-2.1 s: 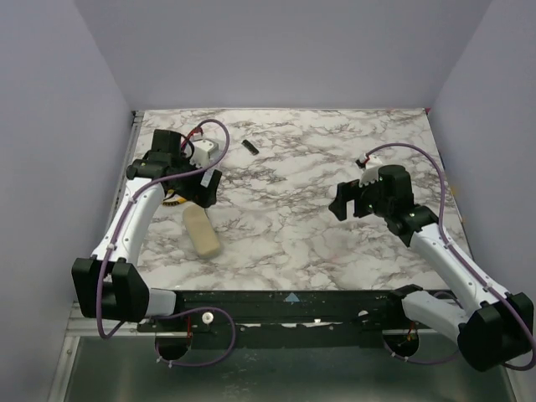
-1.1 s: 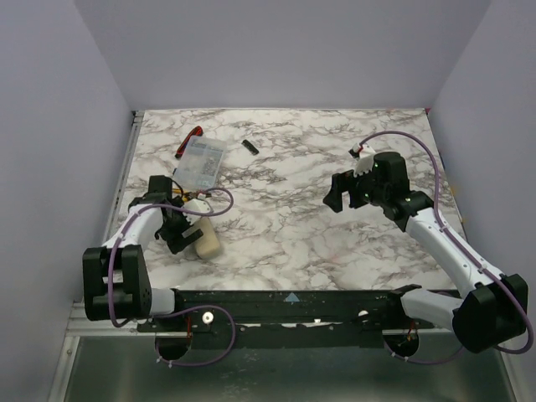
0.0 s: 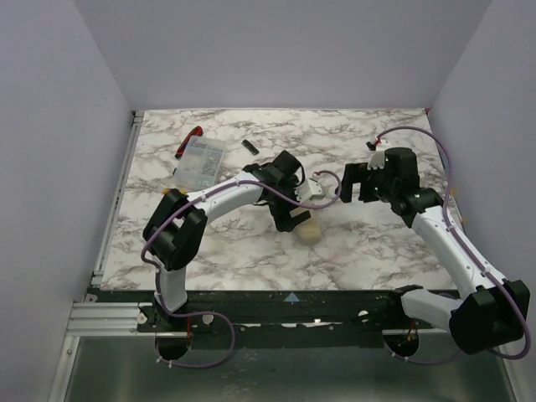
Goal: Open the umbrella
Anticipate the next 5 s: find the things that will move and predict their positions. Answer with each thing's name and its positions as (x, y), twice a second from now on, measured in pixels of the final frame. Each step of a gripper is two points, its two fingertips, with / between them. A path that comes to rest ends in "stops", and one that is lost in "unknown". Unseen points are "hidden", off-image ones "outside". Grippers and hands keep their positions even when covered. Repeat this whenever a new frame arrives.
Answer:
beige umbrella case: (305, 219) (306, 218) (302, 221) (296, 229) (302, 243) (308, 250) (314, 252) stops
robot's left gripper: (284, 206)/(291, 230) (223, 175)/(244, 184) (206, 183)/(229, 186) (221, 202)/(238, 210) (260, 231)/(263, 241) (273, 258)/(267, 270) (281, 250)/(276, 262) (292, 246)/(288, 258) (291, 252)/(290, 253) (286, 257)/(285, 258) (284, 255)/(284, 256)
robot's right gripper: (336, 190)/(362, 187) (307, 218)/(328, 209) (296, 231)/(311, 216) (311, 240)/(308, 221) (326, 250)/(315, 233) (328, 251)/(316, 234) (333, 256)/(320, 239) (336, 260)/(324, 243) (337, 261)/(325, 244) (334, 263)/(325, 245) (330, 263)/(326, 245)

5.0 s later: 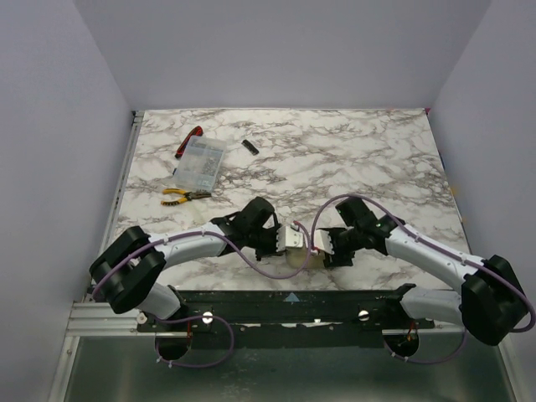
beige umbrella case: (312, 255) (312, 245) (312, 238) (312, 228) (316, 214) (322, 203) (332, 200) (332, 200) (332, 201) (331, 207) (330, 220)
robot's left gripper: (284, 255)/(284, 256) (287, 243)/(287, 244) (288, 243)/(289, 244) (293, 237)/(293, 237) (295, 233)/(296, 234) (302, 246)/(302, 246) (288, 235)/(293, 241) (272, 210)/(283, 235) (267, 211)/(274, 240) (278, 220)/(281, 242) (301, 236)/(302, 248)
robot's right gripper: (330, 263)/(326, 245) (325, 257)/(329, 241) (322, 251)/(329, 237) (314, 238)/(325, 229) (308, 229)/(321, 227) (320, 203)/(334, 208) (325, 201)/(349, 207) (340, 209)/(345, 183) (341, 213)/(326, 190) (340, 218)/(327, 200) (337, 236)/(327, 218)

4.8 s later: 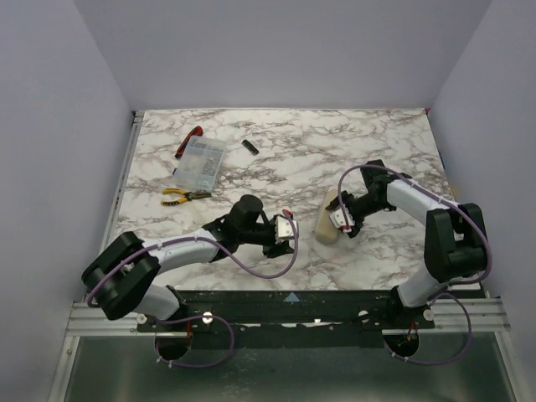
beige umbrella case: (330, 217) (331, 225) (332, 226) (332, 226) (329, 229) (328, 230) (325, 233) (322, 232) (322, 225) (324, 218) (320, 217)
robot's left gripper: (296, 237)/(296, 251) (309, 236)/(310, 248) (313, 243)/(313, 248) (313, 246)/(313, 247) (309, 247)/(309, 247) (303, 233)/(303, 233) (299, 229)/(300, 229) (296, 241)/(296, 241) (302, 230)/(302, 231) (316, 233)/(316, 233) (300, 219)/(308, 230)
robot's right gripper: (337, 229)/(326, 211) (337, 238)/(327, 221) (337, 239)/(328, 222) (336, 238)/(328, 223) (338, 244)/(327, 220) (344, 238)/(330, 211) (341, 242)/(334, 223) (337, 241)/(335, 224) (329, 232)/(332, 221) (322, 225)/(328, 216) (322, 221)/(328, 209)

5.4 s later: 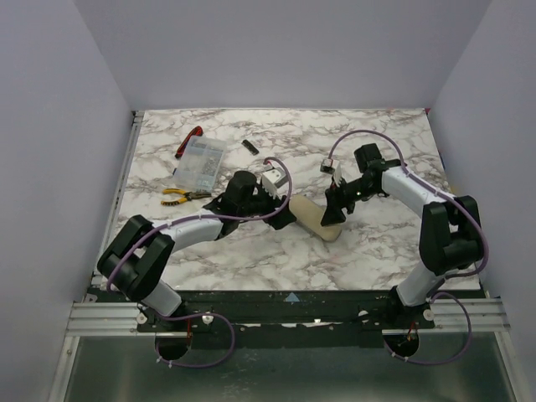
beige umbrella case: (315, 219) (308, 225) (306, 228) (308, 227) (314, 212) (357, 172) (385, 150) stops
lavender folding umbrella: hidden hidden (311, 224) (312, 223) (319, 207) (363, 169) (392, 143) (387, 121) (368, 127) (345, 177) (336, 194)
robot's left gripper: (284, 205)/(297, 218) (282, 188)/(295, 200) (285, 190)/(298, 199) (274, 202)/(286, 211) (245, 179)/(260, 187) (237, 177)/(252, 185) (230, 172)/(249, 182) (225, 166)/(249, 178) (241, 152)/(257, 175) (276, 189)/(281, 222) (294, 177)/(297, 214)
robot's right gripper: (320, 223)/(325, 212) (317, 225)/(319, 218) (313, 228)/(315, 221) (304, 226)/(313, 212) (309, 221)/(314, 214) (363, 164)/(368, 161) (390, 147)/(396, 144) (387, 119)/(393, 117) (364, 118)/(368, 114) (344, 176)/(346, 174) (336, 190)/(336, 190)

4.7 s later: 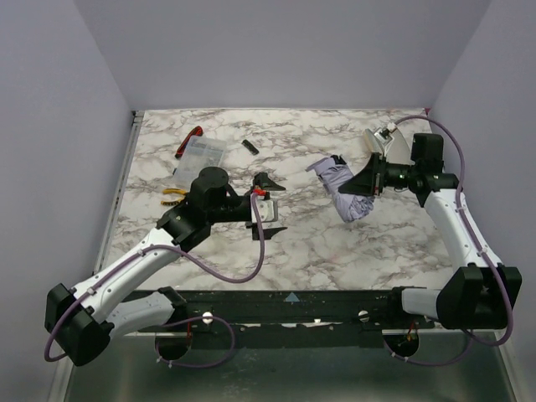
lavender folding umbrella: (343, 188) (331, 200) (318, 216) (314, 218) (306, 208) (299, 201) (298, 200) (298, 203) stops
robot's left gripper: (286, 190)/(288, 227) (305, 180)/(302, 216) (314, 202)/(301, 219) (304, 210)/(299, 218) (294, 195)/(291, 206) (292, 196)/(289, 207) (286, 176)/(284, 204) (293, 190)/(291, 206) (290, 203)/(289, 211) stops
robot's right gripper: (339, 188)/(340, 187) (326, 201)/(326, 201) (310, 217)/(310, 217) (309, 211)/(311, 203) (302, 217)/(307, 187) (303, 204)/(306, 192) (305, 206)/(308, 200) (301, 204)/(304, 199) stops

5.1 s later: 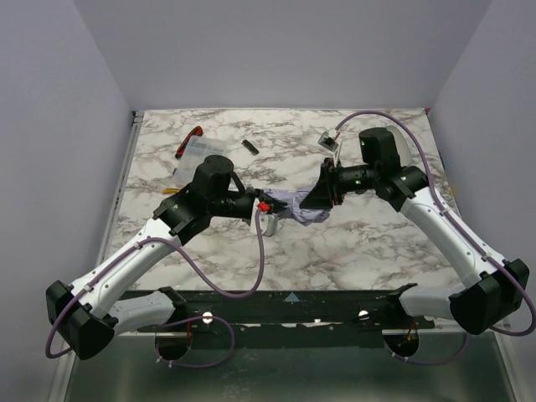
lavender folding umbrella: (296, 206) (297, 191) (302, 182) (304, 180) (305, 190) (303, 195) (301, 198) (303, 200) (307, 200) (302, 203) (305, 206)
robot's left gripper: (287, 205)/(286, 208) (288, 225)/(288, 225) (275, 204)/(275, 232) (249, 179)/(261, 195) (269, 175)/(275, 196) (272, 195)/(272, 195) (243, 189)/(243, 192) (271, 188)/(271, 209) (277, 186)/(276, 198) (248, 187)/(249, 203) (254, 192)/(254, 202)
robot's right gripper: (300, 205)/(302, 201) (305, 189)/(307, 187) (310, 181)/(312, 178) (314, 175)/(316, 172) (315, 187)/(316, 183) (318, 196)/(319, 192) (319, 196)/(321, 192) (319, 199)/(320, 195) (319, 197)/(320, 194) (319, 198)/(321, 195) (320, 202)/(321, 199)

